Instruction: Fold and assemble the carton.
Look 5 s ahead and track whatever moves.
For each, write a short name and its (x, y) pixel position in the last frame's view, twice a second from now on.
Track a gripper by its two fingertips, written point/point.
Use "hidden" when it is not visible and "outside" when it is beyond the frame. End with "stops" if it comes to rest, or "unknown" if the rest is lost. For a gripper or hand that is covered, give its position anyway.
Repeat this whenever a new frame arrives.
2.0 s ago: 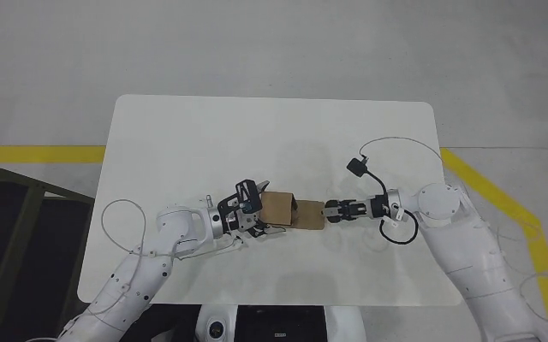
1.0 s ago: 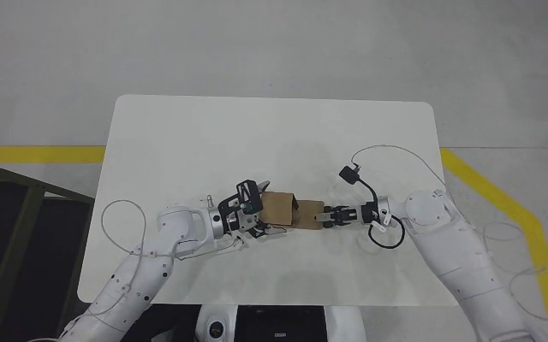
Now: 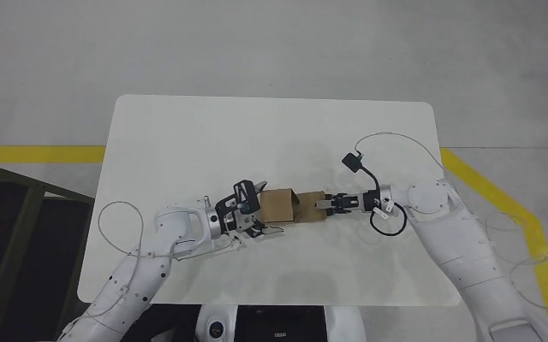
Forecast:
brown cardboard carton: (287, 206) (287, 207) (286, 207) (286, 207) (286, 206) (285, 210) (286, 213) (283, 212) (279, 211) stops
robot's right gripper: (315, 205)/(319, 206) (312, 213)/(317, 213) (308, 203)/(311, 204) (300, 201)/(304, 201) (299, 191)/(306, 196) (300, 199)/(306, 205) (308, 212)/(314, 219) (310, 220)/(312, 228) (299, 209)/(300, 214) (296, 211)/(297, 215) (296, 214)/(296, 217)

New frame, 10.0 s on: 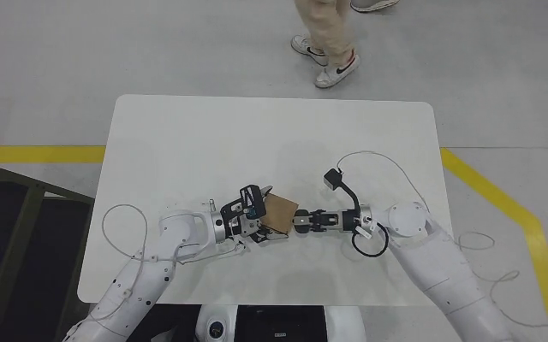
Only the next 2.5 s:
robot's left gripper: (269, 187)/(286, 238) (265, 185)/(283, 235) (241, 161)/(267, 212) (192, 138)/(229, 176) (164, 129)/(205, 164) (148, 123)/(192, 156)
robot's right gripper: (292, 221)/(292, 221) (292, 217)/(292, 217) (304, 204)/(304, 204) (339, 164)/(341, 160) (352, 156)/(369, 131) (369, 143)/(397, 114)

